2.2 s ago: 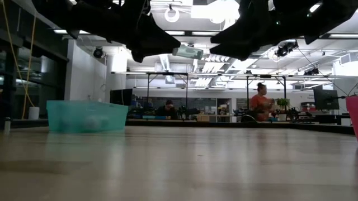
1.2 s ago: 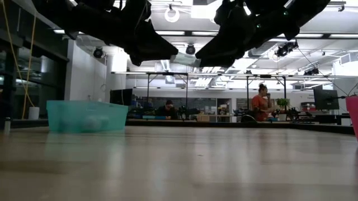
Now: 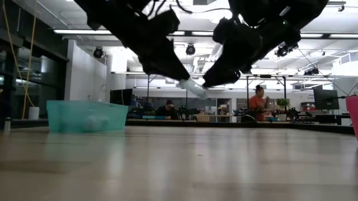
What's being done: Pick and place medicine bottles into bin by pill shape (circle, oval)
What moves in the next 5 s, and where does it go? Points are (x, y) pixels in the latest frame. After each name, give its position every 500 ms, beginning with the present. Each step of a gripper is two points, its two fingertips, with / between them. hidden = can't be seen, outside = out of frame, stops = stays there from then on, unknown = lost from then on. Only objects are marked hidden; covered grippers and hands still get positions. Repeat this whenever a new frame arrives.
white and green medicine bottle: (194, 88) (193, 87) (193, 86) (193, 85) (193, 85) (193, 85) (193, 85) (195, 83) (201, 82) (209, 64) (217, 47)
robot's left gripper: (187, 80)/(190, 78) (187, 75)/(189, 73) (184, 78)/(187, 76) (186, 76)/(188, 74) (185, 77)/(188, 75) (185, 76)/(188, 75) (185, 77)/(188, 75) (179, 67)/(183, 62) (153, 60)/(157, 56) (136, 30)/(135, 22) (137, 25)/(135, 16)
robot's right gripper: (202, 77)/(202, 85) (195, 85)/(194, 90) (193, 86)/(192, 90) (193, 85)/(192, 90) (193, 86)/(192, 89) (193, 87)/(192, 89) (193, 87)/(193, 89) (194, 87)/(194, 88) (201, 85)/(201, 87) (200, 86)/(199, 87) (214, 45)/(213, 48)

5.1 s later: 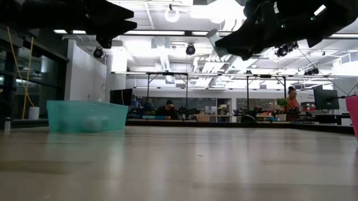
robot's left gripper: (137, 25)/(135, 16) (137, 25)/(135, 17) (137, 25)/(135, 17) (137, 26)/(135, 18) (137, 26)/(135, 17) (137, 26)/(135, 17) (137, 26)/(135, 17) (137, 29)/(136, 21) (137, 28)/(136, 19) (132, 23)/(132, 15) (100, 26)/(100, 26)
robot's right gripper: (214, 45)/(214, 48) (214, 45)/(214, 49) (316, 5)/(303, 25) outside outside outside outside (267, 76)/(266, 80) (229, 19)/(228, 25) (229, 33)/(229, 39) (229, 34)/(229, 40)

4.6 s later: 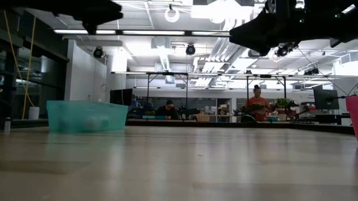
robot's left gripper: (125, 16)/(125, 10) (97, 27)/(97, 27) (95, 46)/(95, 46) stops
robot's right gripper: (229, 34)/(229, 40) (229, 34)/(229, 40) (230, 32)/(230, 39) (252, 39)/(251, 44) (266, 45)/(266, 46) (275, 58)/(275, 58) stops

